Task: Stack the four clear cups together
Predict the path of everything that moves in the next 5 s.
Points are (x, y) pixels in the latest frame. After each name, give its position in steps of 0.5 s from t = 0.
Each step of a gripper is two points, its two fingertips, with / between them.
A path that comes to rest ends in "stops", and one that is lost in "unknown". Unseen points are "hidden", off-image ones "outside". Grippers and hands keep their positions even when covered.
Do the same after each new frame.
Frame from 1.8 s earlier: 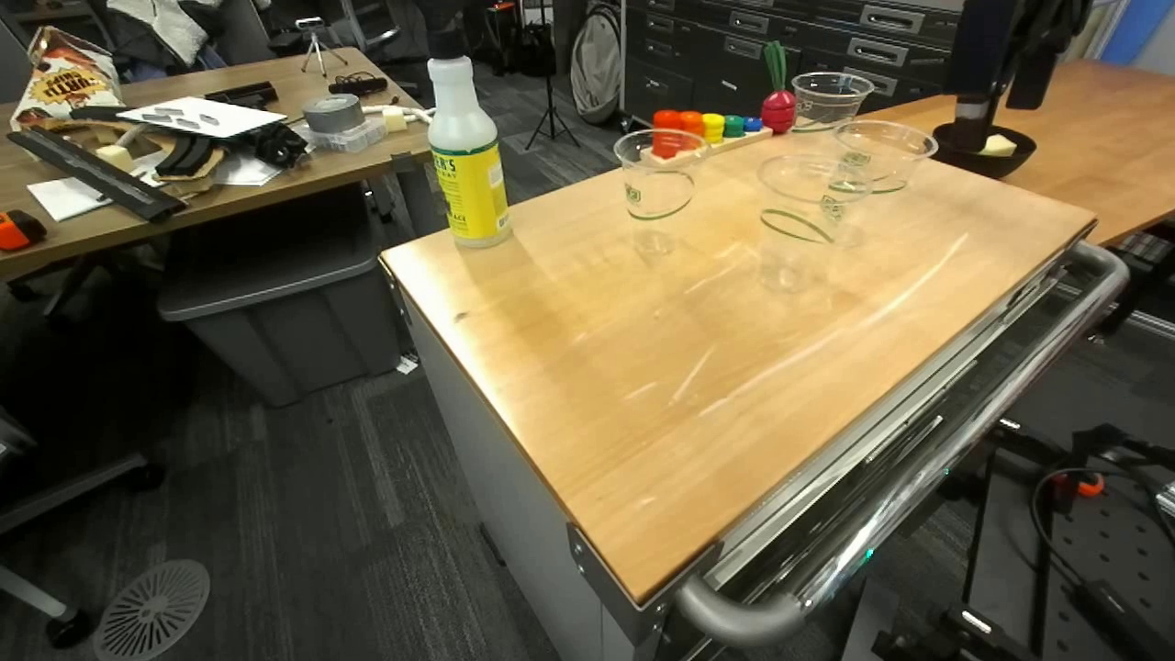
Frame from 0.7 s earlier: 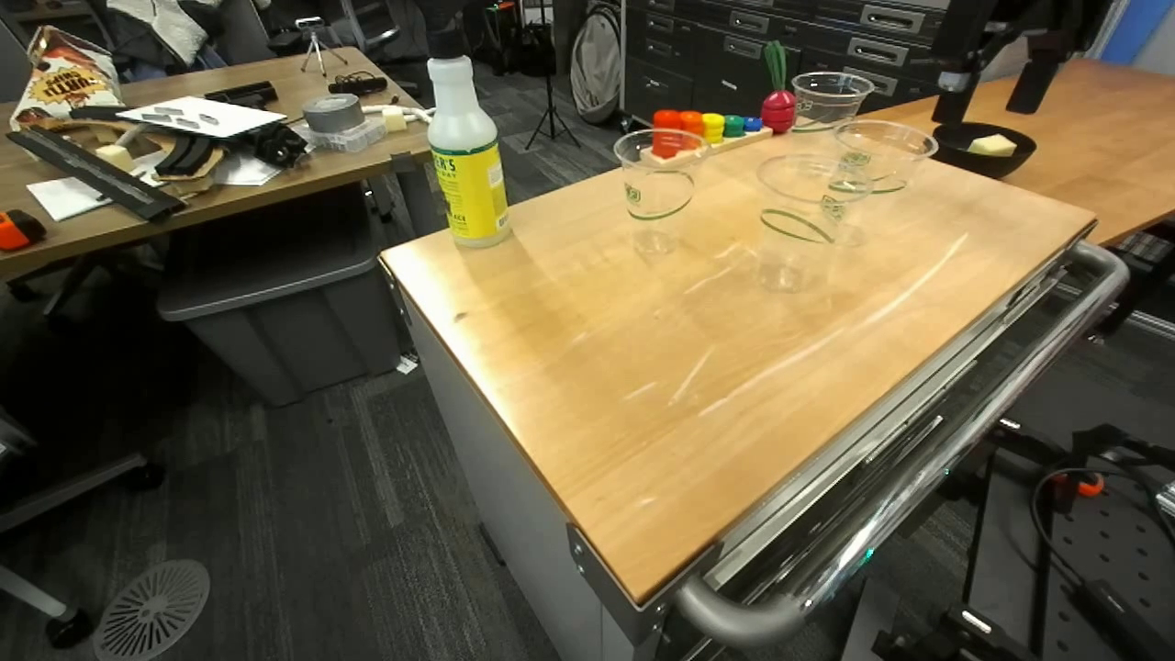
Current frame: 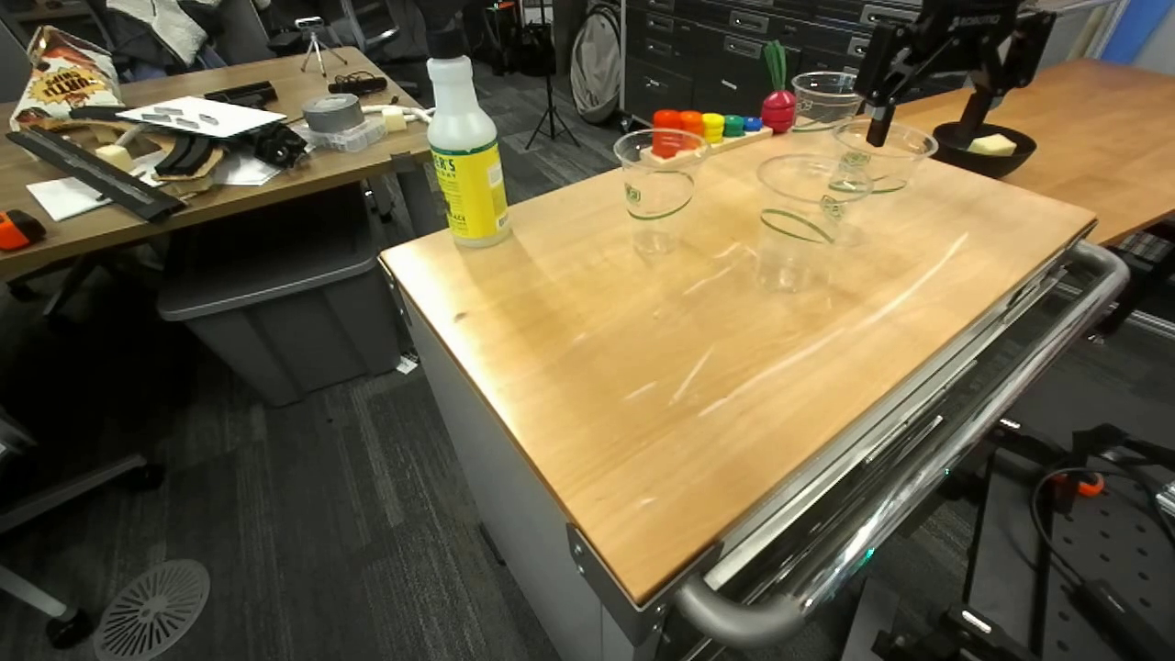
clear plastic cup: (868, 180) (867, 180) (852, 180) (855, 154) (897, 64) (893, 7) (881, 9) (864, 28) (841, 41) (831, 65) (825, 96)
black robot gripper: (874, 145)/(960, 147) (891, 158)/(933, 155) (892, 163)/(907, 162) (897, 145)/(908, 145) (949, 36)/(960, 37) outside outside outside (884, 9)/(893, 11) (866, 33)/(882, 36) (856, 36)/(907, 42)

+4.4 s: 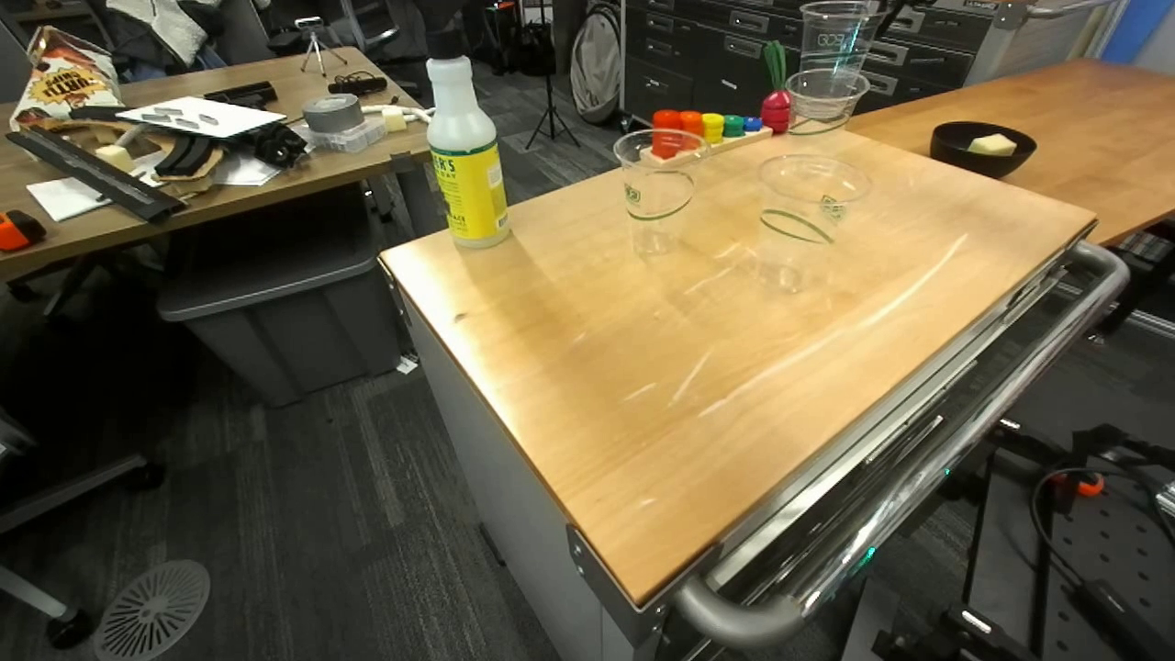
clear plastic cup: (832, 59) (826, 89) (824, 113) (827, 114) (829, 114) (827, 114) (825, 114) (825, 111) (837, 94) (860, 38) (851, 36)
clear plastic cup: (819, 119) (820, 119) (822, 120) (826, 121) (827, 121) (825, 121) (823, 121) (823, 118) (835, 101) (858, 45) (849, 44)
black robot gripper: (868, 33)/(878, 35) (858, 35)/(902, 41) (850, 36)/(923, 45) (851, 39)/(934, 50) (850, 62)/(932, 68) (853, 82)/(910, 82) (861, 86)/(881, 86) (865, 82)/(876, 82) (880, 61)/(891, 61) (905, 17)/(916, 17) outside

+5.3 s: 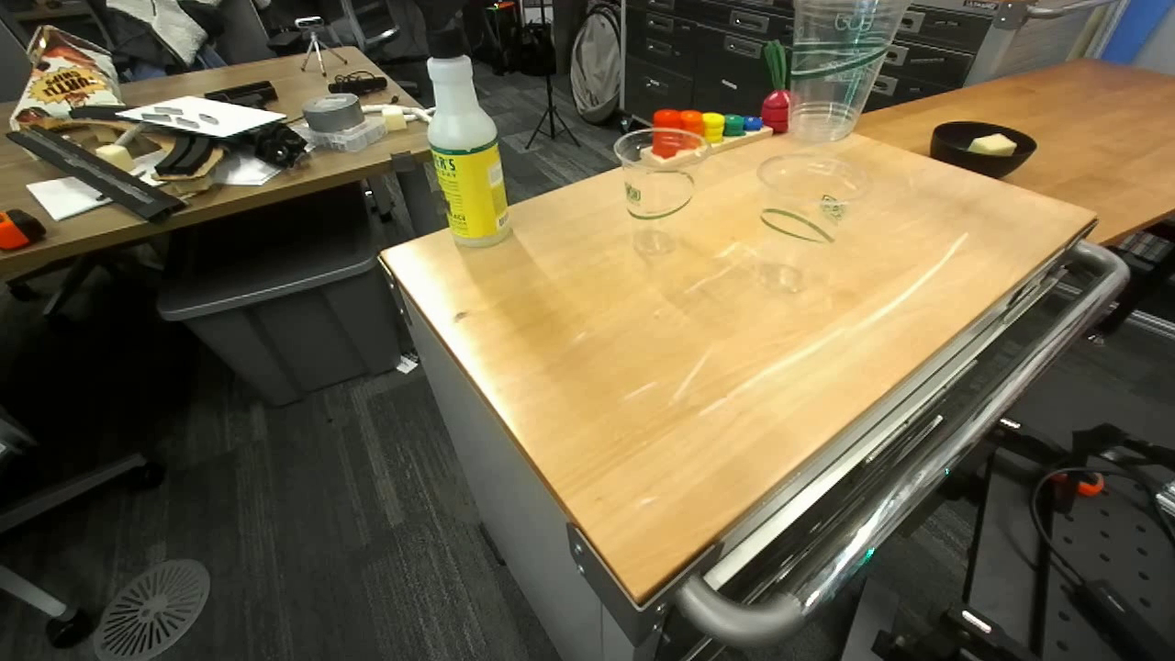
clear plastic cup: (839, 55) (853, 85) (837, 113) (825, 147) (821, 185) (813, 207) stops
clear plastic cup: (837, 64) (850, 95) (833, 123) (821, 156) (818, 192) (810, 215) stops
black robot gripper: outside (905, 33)/(914, 29) (881, 54)/(891, 50) (868, 92)/(877, 88) (861, 125)/(878, 118) (841, 124)/(877, 112) (825, 79)/(881, 57) (794, 43)/(860, 17) (755, 50)/(820, 27) (717, 90)/(777, 71) (680, 129)/(735, 115)

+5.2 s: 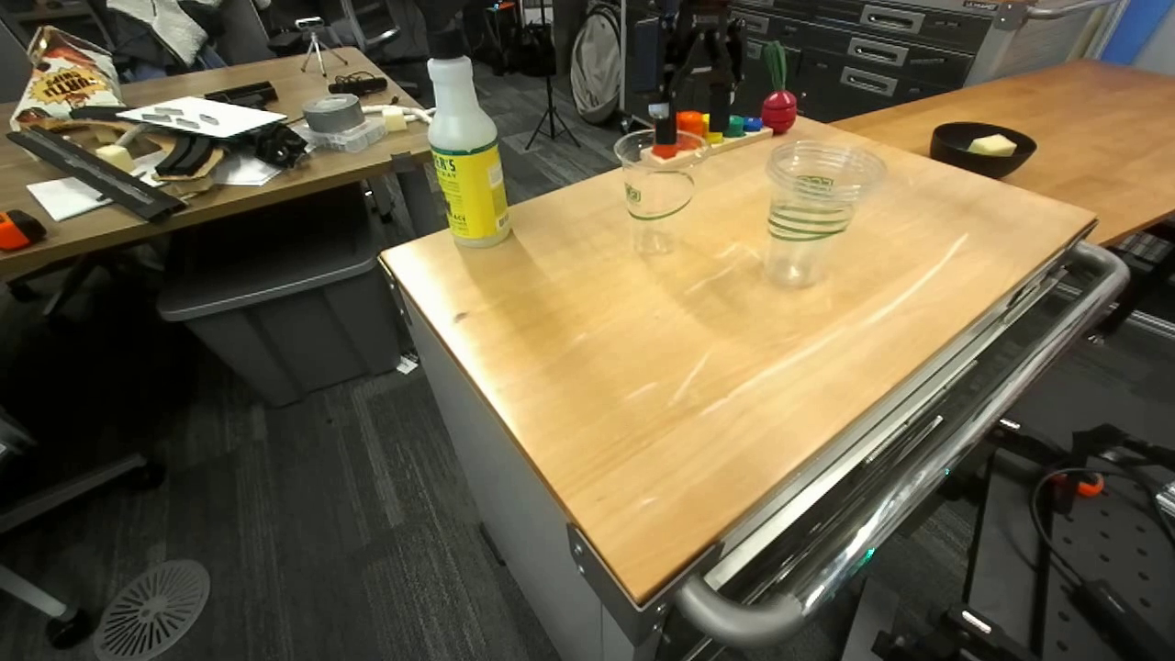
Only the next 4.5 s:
clear plastic cup: (657, 191) (652, 189) (664, 161) (703, 96) (782, 63) (845, 85) (839, 149) (815, 204) stops
black robot gripper: (665, 145)/(718, 132) (670, 148)/(697, 140) (688, 120)/(699, 115) (723, 43)/(734, 39) outside (907, 46)/(920, 40) (891, 69)/(923, 63) (866, 93)/(936, 92) (856, 86)/(953, 94) outside

